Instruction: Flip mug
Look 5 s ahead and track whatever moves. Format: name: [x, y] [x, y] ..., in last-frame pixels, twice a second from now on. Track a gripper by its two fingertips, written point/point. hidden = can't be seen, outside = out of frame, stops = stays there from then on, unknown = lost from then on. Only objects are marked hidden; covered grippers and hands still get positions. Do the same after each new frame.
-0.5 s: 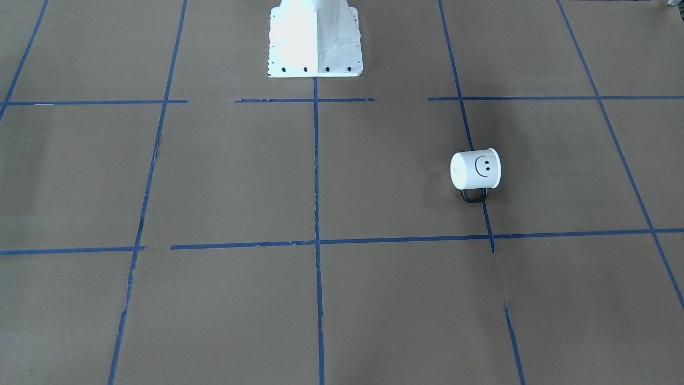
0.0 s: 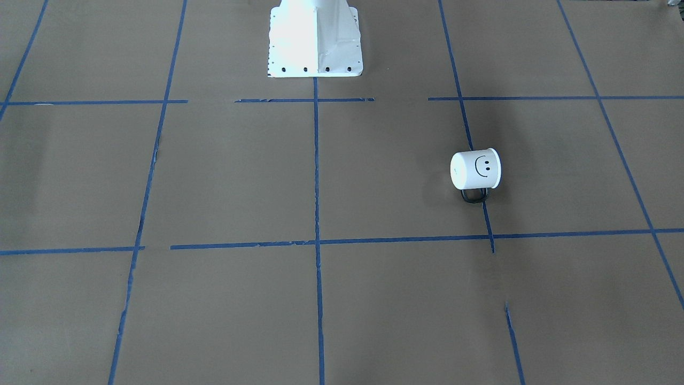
white smiley mug: [476, 172] [476, 172] [476, 172] [476, 172] [475, 172] [470, 172] [465, 171] [456, 171] [422, 173] [388, 175] [362, 173]
robot's left gripper: outside outside outside/[665, 164] [590, 163]/[562, 157] [528, 156]/[508, 146] [503, 171]/[488, 159] [477, 170]/[467, 157] [451, 165]/[451, 164] [429, 170]/[428, 170] [372, 171]/[371, 171] [334, 173]/[332, 174]

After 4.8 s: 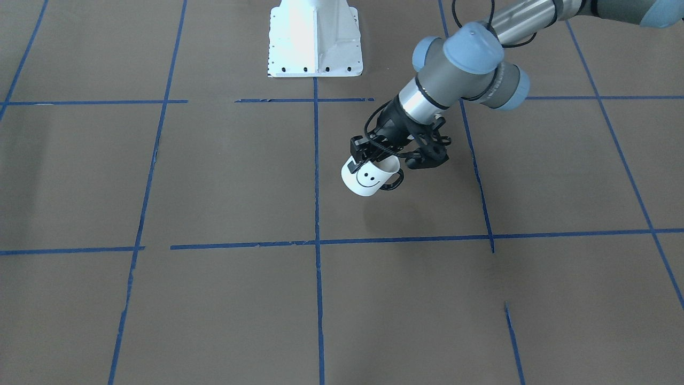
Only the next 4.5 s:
white smiley mug: [370, 175] [353, 170] [335, 165] [323, 161] stops
robot's left gripper: [351, 172]/[349, 172] [317, 178]/[315, 178] [307, 168]/[303, 170] [319, 156]/[290, 166] [438, 154]/[397, 155] [644, 160]/[597, 154] outside outside stops

